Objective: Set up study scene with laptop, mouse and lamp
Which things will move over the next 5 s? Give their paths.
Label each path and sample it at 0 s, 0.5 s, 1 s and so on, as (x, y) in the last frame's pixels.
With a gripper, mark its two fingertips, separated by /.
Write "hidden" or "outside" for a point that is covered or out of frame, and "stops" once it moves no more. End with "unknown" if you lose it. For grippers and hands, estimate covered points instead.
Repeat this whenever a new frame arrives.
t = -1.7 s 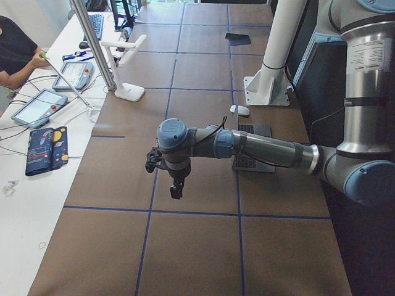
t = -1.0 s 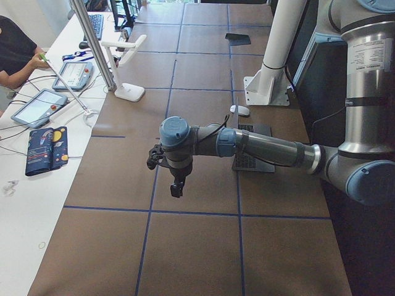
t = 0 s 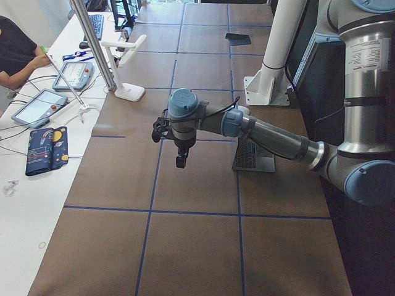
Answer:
grey open laptop: (252, 146) (252, 146) (252, 146) (252, 146) (252, 146) (252, 146) (252, 146) (252, 146) (250, 147) (240, 146) (219, 136)
robot's left gripper: (183, 164)/(189, 144) (204, 135)/(203, 117) (222, 118)/(212, 104) (234, 112)/(218, 103) (242, 116)/(224, 111) (243, 120)/(225, 115) (243, 122)/(228, 119) (241, 123)/(231, 121) (235, 120)/(234, 120) (226, 118)/(226, 118) (206, 112)/(205, 111)

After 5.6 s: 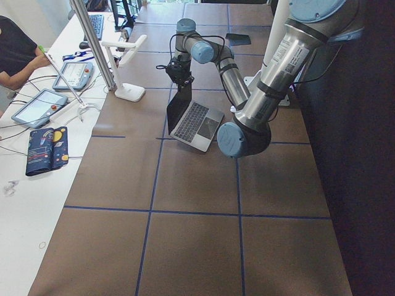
grey open laptop: (193, 121) (190, 108) (188, 94) (184, 91) (179, 88) (177, 89) stops
robot's left gripper: (179, 91)/(178, 91) (176, 77)/(175, 77) (175, 68)/(174, 68) (168, 67)/(168, 67) (161, 64)/(161, 64) (161, 64)/(158, 64) (169, 59)/(155, 54) (182, 57)/(168, 51) (202, 71)/(190, 63) (217, 81)/(206, 72) (223, 82)/(214, 71)
robot's right gripper: (205, 2)/outside (205, 3)/outside (205, 3)/outside (205, 3)/outside (205, 3)/outside (205, 3)/outside (205, 4)/(202, 0) (205, 8)/(205, 4) (215, 16)/(216, 13) (221, 25)/(222, 22) (225, 34)/(227, 30)

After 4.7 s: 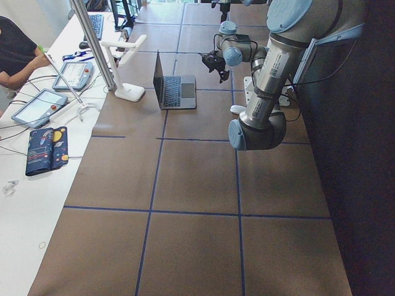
black mouse pad: (238, 39) (238, 39) (238, 39) (235, 41) (223, 49) (210, 55) (194, 60) (182, 63) stops
robot's left gripper: (221, 83)/(211, 73) (223, 81)/(214, 70) (224, 79)/(215, 67) (224, 78)/(215, 67) (224, 80)/(215, 69) (224, 87)/(216, 76) (225, 92)/(218, 81) (230, 102)/(227, 90) (233, 106)/(235, 95) (232, 111)/(235, 101) (231, 111)/(237, 102)
robot's right gripper: (223, 31)/(224, 27) (226, 36)/(228, 31) (228, 37)/(229, 33) (228, 36)/(228, 36) (218, 42)/(218, 42) (198, 50)/(198, 50) (176, 55)/(176, 55) (170, 56)/(172, 54) (164, 46)/(170, 43) (166, 40)/(171, 38) (166, 40)/(171, 37)

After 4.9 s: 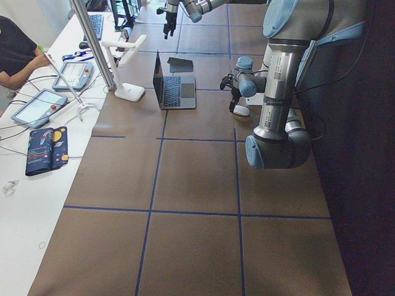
white computer mouse: (240, 110) (240, 110) (240, 110) (240, 109) (238, 105) (234, 98) (221, 83) (207, 71) (193, 61) (188, 60) (184, 60)
robot's left gripper: (231, 112)/(236, 102) (234, 112)/(239, 103) (236, 114)/(241, 104) (237, 115)/(241, 106) (237, 114)/(241, 107) (233, 102)/(236, 95) (219, 86)/(222, 79) (205, 73)/(207, 67) (192, 65)/(193, 59) (186, 62)/(187, 57) (182, 64)/(183, 58)
robot's right gripper: (166, 40)/(171, 37) (166, 40)/(171, 37) (166, 40)/(171, 37) (166, 40)/(171, 37) (166, 39)/(171, 37) (166, 37)/(171, 34) (165, 34)/(171, 31) stops

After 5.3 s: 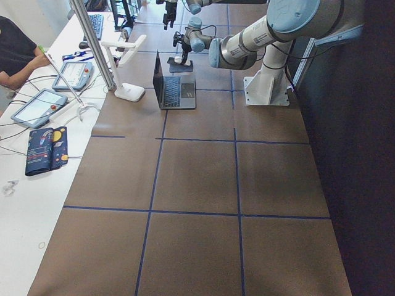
robot's left gripper: (182, 65)/(182, 59) (181, 65)/(182, 57) (180, 62)/(181, 52) (181, 60)/(182, 49) (184, 67)/(185, 55) (181, 81)/(183, 68) (174, 109)/(179, 97) (164, 137)/(172, 123) (156, 171)/(168, 155) (169, 205)/(178, 185) (178, 214)/(185, 193)
robot's right gripper: (166, 31)/(171, 28) (167, 30)/(173, 28) (168, 29)/(173, 27) (165, 23)/(170, 20) (165, 10)/(169, 7) (177, 7)/(178, 4) (182, 7)/(182, 4) (183, 8)/(184, 4) (184, 9)/(185, 5) (186, 9)/(187, 6) (191, 10)/(190, 6)

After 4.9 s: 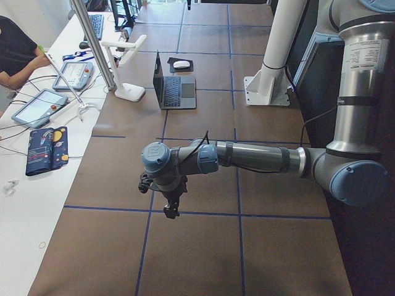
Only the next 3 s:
robot's right gripper: (189, 10)/(189, 7) (193, 5)/(192, 1) (193, 1)/outside stops

